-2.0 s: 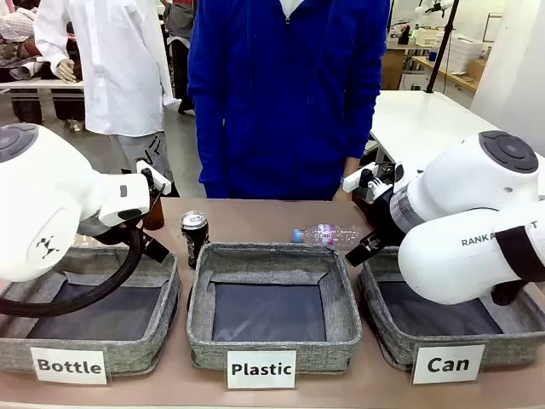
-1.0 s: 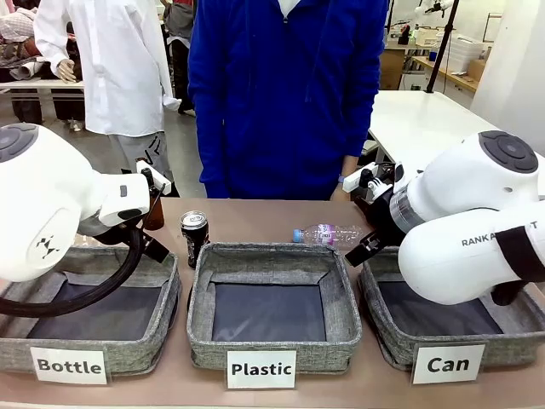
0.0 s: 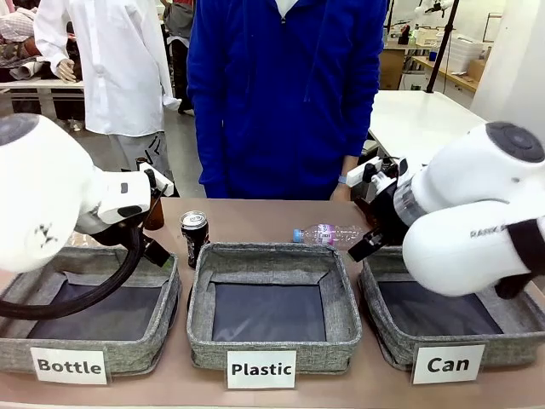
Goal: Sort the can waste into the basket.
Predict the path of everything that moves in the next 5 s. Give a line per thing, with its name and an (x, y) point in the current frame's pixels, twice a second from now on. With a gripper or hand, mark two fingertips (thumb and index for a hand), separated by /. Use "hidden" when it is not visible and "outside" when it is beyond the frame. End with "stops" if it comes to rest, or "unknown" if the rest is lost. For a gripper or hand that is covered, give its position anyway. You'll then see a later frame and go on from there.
small plastic bottle with blue cap: (328, 236) (328, 236) (328, 236) (328, 236) (328, 236) (322, 228) (306, 209) (295, 216) (279, 251) (258, 294) (245, 320)
hand on the left: outside outside outside outside outside outside (224, 216)/(216, 228) (224, 215)/(216, 227) (230, 215)/(222, 227) (239, 216)/(231, 228) (248, 215)/(240, 227)
hand on the right: (330, 205)/(338, 218) (330, 206)/(338, 218) (330, 206)/(338, 219) (329, 205)/(336, 217) (323, 196)/(326, 207) (312, 187)/(313, 203) (296, 187)/(297, 214) (297, 207)/(283, 227) (307, 209)/(288, 217) (316, 190)/(307, 191) (332, 187)/(333, 188)
robot's left gripper: (167, 265)/(137, 247) (101, 235)/(75, 234) outside outside outside outside (35, 191)/(27, 205) (126, 222)/(114, 221) (106, 215)/(102, 218) (42, 216)/(54, 218) (158, 216)/(150, 204)
robot's right gripper: (381, 234)/(351, 253) (445, 218)/(418, 212) outside outside outside stops

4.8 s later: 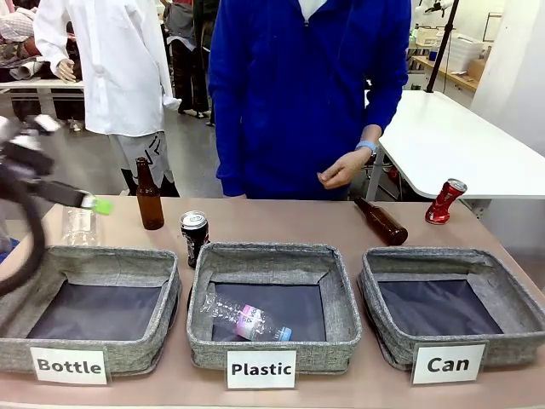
brown glass bottle: (382, 222) (382, 222) (382, 222) (382, 222) (382, 222) (382, 222) (382, 222) (378, 216) (358, 183) (329, 162) (261, 186)
black can: (196, 239) (196, 239) (196, 239) (196, 239) (197, 239) (197, 238) (198, 239) (202, 239) (205, 236) (193, 230) (123, 211)
hand on the left: (244, 216)/(237, 228) (253, 213)/(246, 225) (240, 215)/(233, 227) outside outside outside outside (243, 213)/(235, 224) (261, 202)/(254, 209) (269, 194)/(260, 199) (236, 201)/(219, 205)
hand on the right: (321, 179)/(318, 175) (349, 199)/(355, 207) (337, 203)/(344, 214) (331, 204)/(337, 216) (334, 203)/(340, 212) (349, 195)/(362, 203) (374, 194)/(398, 206) (367, 224)/(396, 225) (344, 187)/(365, 199) (326, 160)/(340, 180) (331, 178)/(343, 190)
robot's left gripper: (122, 210)/(119, 206) (165, 223)/(158, 206) (167, 228)/(162, 210) (174, 241)/(177, 218) (183, 242)/(185, 220) (194, 243)/(194, 223) (204, 251)/(205, 231) (214, 246)/(215, 237) (217, 246)/(218, 244) (213, 238)/(215, 229) (120, 213)/(128, 204)

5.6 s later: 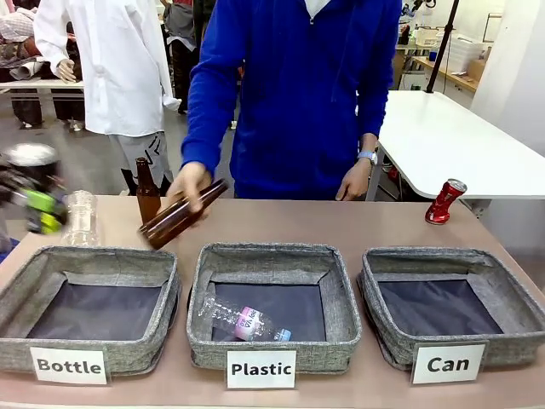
brown glass bottle: (181, 216) (105, 291) (111, 307) (115, 308) stops
black can: (39, 188) hidden hidden (58, 187) (211, 203) (348, 228) (421, 278) (443, 263) (436, 282) (439, 316) (446, 318)
large clear plastic bottle: (80, 224) (80, 224) (80, 224) (80, 224) (80, 224) (80, 224) (80, 224) (80, 224) (76, 223) (66, 201) hidden
hand on the left: (198, 210)/(169, 212) (140, 271)/(84, 279) (168, 241)/(123, 262) (244, 194)/(246, 202) (206, 208)/(198, 219) outside outside (139, 193)/(120, 193) (115, 208)/(83, 201) (103, 203)/(58, 199) (141, 166)/(115, 163)
hand on the right: (337, 199)/(347, 202) (344, 199)/(350, 201) (337, 201)/(345, 210) (321, 205)/(329, 216) (309, 207)/(318, 219) outside outside outside outside outside (323, 210)/(330, 222)
robot's left gripper: (36, 198)/(50, 187) outside outside (102, 208)/(112, 200) (242, 217)/(246, 209) (368, 241)/(370, 228) (431, 313)/(438, 294) (448, 281)/(453, 262) (445, 279)/(448, 260) (439, 279)/(447, 245) (424, 252)/(424, 223)

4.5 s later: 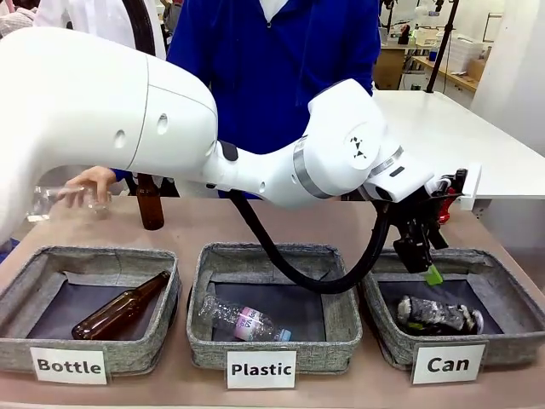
small plastic bottle with blue cap: (244, 321) (244, 321) (244, 321) (244, 321) (244, 321) (248, 332) stops
black can: (439, 316) (446, 318) (448, 319) stops
large clear plastic bottle: (66, 201) hidden (217, 140) (245, 165) (282, 232) (281, 297) (280, 311) stops
hand on the left: (103, 203)/(58, 199) (141, 166)/(115, 163) (206, 161)/(183, 156) (264, 176)/(233, 177) outside outside (227, 184)/(220, 194) outside outside outside outside
hand on the right: outside (323, 210)/(330, 222) (322, 209)/(329, 221) outside outside outside outside outside (308, 207)/(317, 219) stops
robot's left gripper: (439, 279)/(447, 245) (424, 252)/(424, 223) (338, 192)/(338, 180) (347, 283)/(368, 253) (440, 374)/(467, 329) (458, 322)/(474, 281) (473, 324)/(482, 281) (380, 241)/(383, 215) (179, 156)/(193, 158) (34, 168)/(69, 202) (43, 184)/(69, 220)
robot's right gripper: outside outside outside outside outside outside outside outside outside (438, 224)/(445, 180) (448, 230)/(457, 185)

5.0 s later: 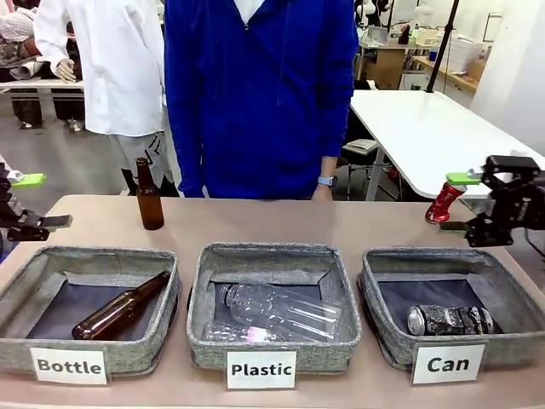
brown glass bottle: (149, 196) (149, 196) (149, 196) (182, 192) (201, 174) (147, 209) (113, 249) (88, 286) (78, 301) stops
hand on the left: outside (213, 201)/(204, 213) (169, 197)/(130, 210) (198, 187)/(174, 209) (219, 162)/(203, 191) (169, 185)/(140, 205) (147, 208)/(117, 222) (136, 227)/(110, 237) (204, 183)/(197, 189) outside outside
hand on the right: (311, 206)/(319, 218) (317, 209)/(324, 221) (323, 210)/(330, 222) (325, 208)/(332, 220) (325, 209)/(331, 221) (324, 208)/(331, 220) (321, 207)/(328, 219) (319, 206)/(326, 218) (314, 209)/(321, 221) (309, 208)/(317, 220) (307, 208)/(315, 220)
robot's left gripper: (43, 184)/(69, 220) (36, 181)/(65, 218) (36, 181)/(64, 218) (36, 181)/(64, 218) (35, 181)/(64, 218) (35, 181)/(64, 218) outside outside outside (21, 227)/(47, 261) (79, 240)/(93, 267)
robot's right gripper: (448, 230)/(457, 185) (434, 233)/(442, 188) (435, 233)/(443, 188) (433, 244)/(422, 207) (460, 217)/(419, 200) (491, 218)/(443, 205) (534, 220)/(487, 205) (543, 208)/(509, 196) (540, 206)/(507, 193) (503, 206)/(489, 204) (495, 218)/(484, 218)

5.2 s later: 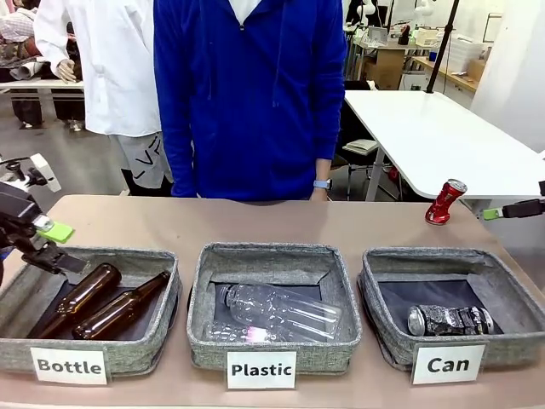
dented red can: (445, 202) (445, 202) (445, 202) (445, 202) (445, 202) (445, 202) (446, 202) (453, 196) (464, 182) (467, 231) (470, 277)
hand on the right: (308, 209)/(316, 221) (310, 209)/(317, 221) (311, 210)/(318, 222) (317, 210)/(325, 222) (330, 210)/(336, 222) (332, 206)/(339, 218) stops
robot's right gripper: (495, 219)/(484, 219) (481, 214)/(472, 218) (471, 211)/(463, 217) (457, 202)/(447, 211) (449, 203)/(440, 212) (438, 201)/(432, 205) (435, 198)/(431, 202) (432, 195)/(432, 195) (438, 174)/(438, 174) (439, 266)/(439, 266) (450, 303)/(450, 303)

